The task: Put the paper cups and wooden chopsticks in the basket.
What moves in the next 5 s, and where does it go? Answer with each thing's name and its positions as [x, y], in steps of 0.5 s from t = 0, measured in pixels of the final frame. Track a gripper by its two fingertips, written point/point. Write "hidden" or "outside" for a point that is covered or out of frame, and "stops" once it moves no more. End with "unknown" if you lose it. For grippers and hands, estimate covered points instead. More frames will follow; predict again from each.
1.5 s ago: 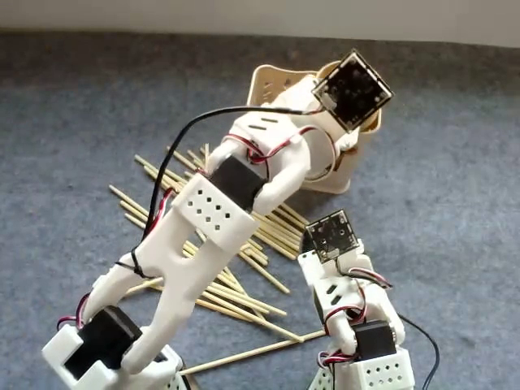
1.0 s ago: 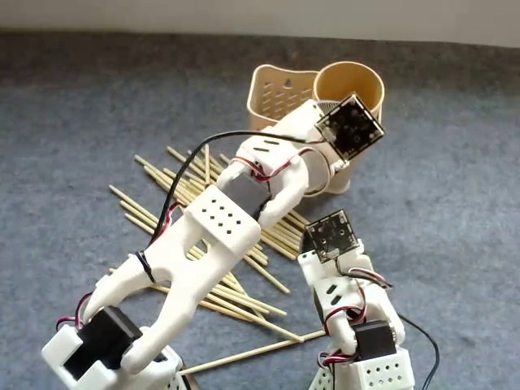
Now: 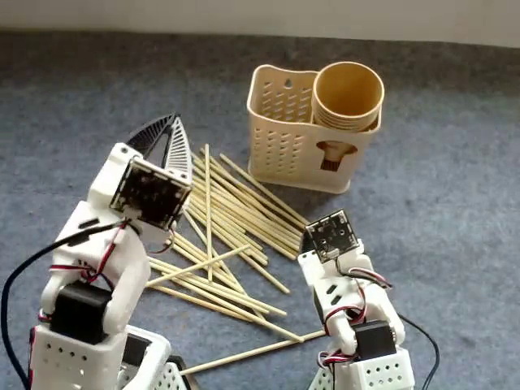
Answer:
left gripper: [174, 115]/[179, 116] [141, 162]/[146, 163] [108, 209]/[113, 209] [88, 239]/[94, 239] [89, 243]/[94, 243] [89, 246]/[95, 246] stops
right gripper: [306, 230]/[311, 228] [306, 230]/[311, 228] [306, 230]/[311, 228] [302, 231]/[307, 229] [290, 233]/[296, 231] [279, 235]/[285, 233] [257, 232]/[268, 230] [232, 231]/[254, 232] [227, 243]/[252, 250] [224, 250]/[247, 259] [225, 250]/[247, 260]

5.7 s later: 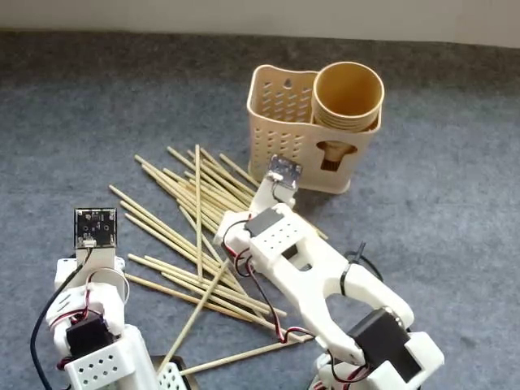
wooden chopstick: [199, 307] [198, 307] [198, 307] [197, 307] [211, 266] [258, 213] [297, 146] [337, 60] [331, 14] hidden hidden
right gripper: [227, 253]/[242, 262] [226, 254]/[236, 260] [226, 254]/[232, 258] [225, 254]/[231, 258] [239, 211]/[245, 214] [279, 156]/[285, 159] [322, 94]/[332, 96] [373, 23]/[387, 28] [360, 0]/[374, 0] [324, 37]/[342, 34] [289, 75]/[310, 68]

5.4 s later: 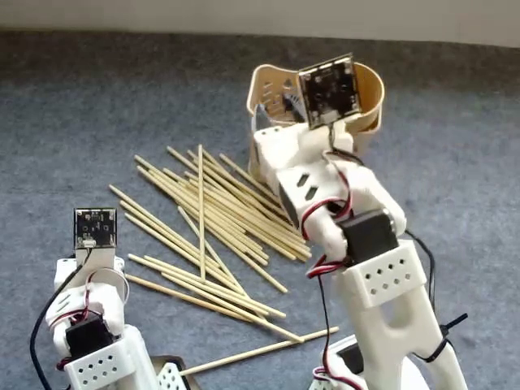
wooden chopstick: [201, 213] [201, 213] [201, 213] [201, 212] [199, 209] [201, 205] [210, 188] [218, 156] [236, 97] [287, 30] [316, 6]
wooden chopstick: [222, 263] [222, 263] [222, 263] [220, 264] [214, 269] [214, 269] [223, 258] [228, 242] [237, 184] [271, 85] [297, 36]
wooden chopstick: [232, 306] [232, 306] [232, 306] [231, 309] [225, 320] [221, 327] stops
right gripper: [260, 105]/[285, 96] [214, 176]/[236, 170] [198, 230]/[221, 223] [192, 247]/[214, 241] [196, 248]/[209, 245] [203, 244]/[211, 241] [214, 227]/[222, 225] [221, 207]/[229, 204] [232, 157]/[243, 157] [273, 70]/[285, 74] [302, 21]/[314, 27]

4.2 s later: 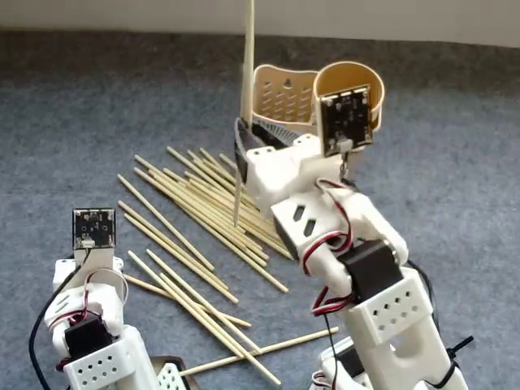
wooden chopstick: [249, 57] [313, 12] [318, 2] [301, 12] [305, 20] [275, 99] [283, 99] stops
wooden chopstick: [242, 136] [291, 50] [301, 26] [291, 55] [296, 62] hidden [302, 102] stops
right gripper: [240, 120]/[251, 122] [295, 36]/[308, 41] [306, 11]/[318, 17] [290, 32]/[300, 34] [293, 40]/[305, 40] [293, 41]/[312, 39] [295, 82]/[314, 79] [285, 118]/[304, 113] [272, 152]/[290, 146] [234, 220]/[249, 209] [228, 262]/[243, 251]

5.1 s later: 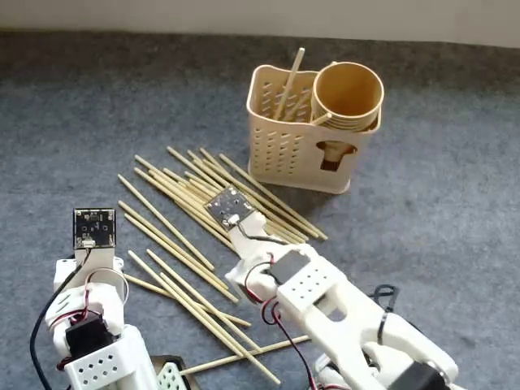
wooden chopstick: [232, 245] [232, 245] [235, 251] [238, 258] [230, 239] [237, 169] [253, 86] [298, 59] [291, 45] [282, 60] [283, 90]
right gripper: [228, 269]/[244, 258] [232, 264]/[247, 253] [236, 266]/[247, 257] [240, 267]/[248, 262] [244, 261]/[250, 257] [245, 210]/[252, 207] [245, 144]/[255, 142] [276, 84]/[288, 85] [281, 58]/[290, 59] [276, 68]/[288, 68] [278, 75]/[295, 72]

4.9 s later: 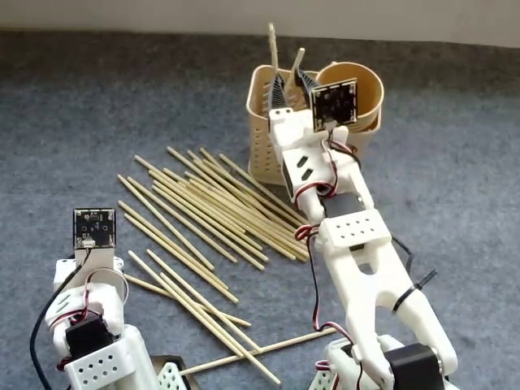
wooden chopstick: [277, 88] [305, 99] stops
left gripper: [89, 249]/[95, 249] [89, 249]/[95, 249] [89, 249]/[95, 249] [78, 239]/[84, 239] [67, 229]/[72, 229] [80, 224]/[85, 226] [108, 228]/[111, 233] [146, 240]/[147, 250] [173, 240]/[173, 260] [180, 238]/[180, 259] [182, 240]/[182, 255]
right gripper: [277, 72]/[297, 68] [283, 86]/[288, 86] [271, 170]/[276, 170] [279, 179]/[284, 179] [286, 189]/[291, 188] [311, 186]/[316, 185] [328, 182]/[333, 182] stops

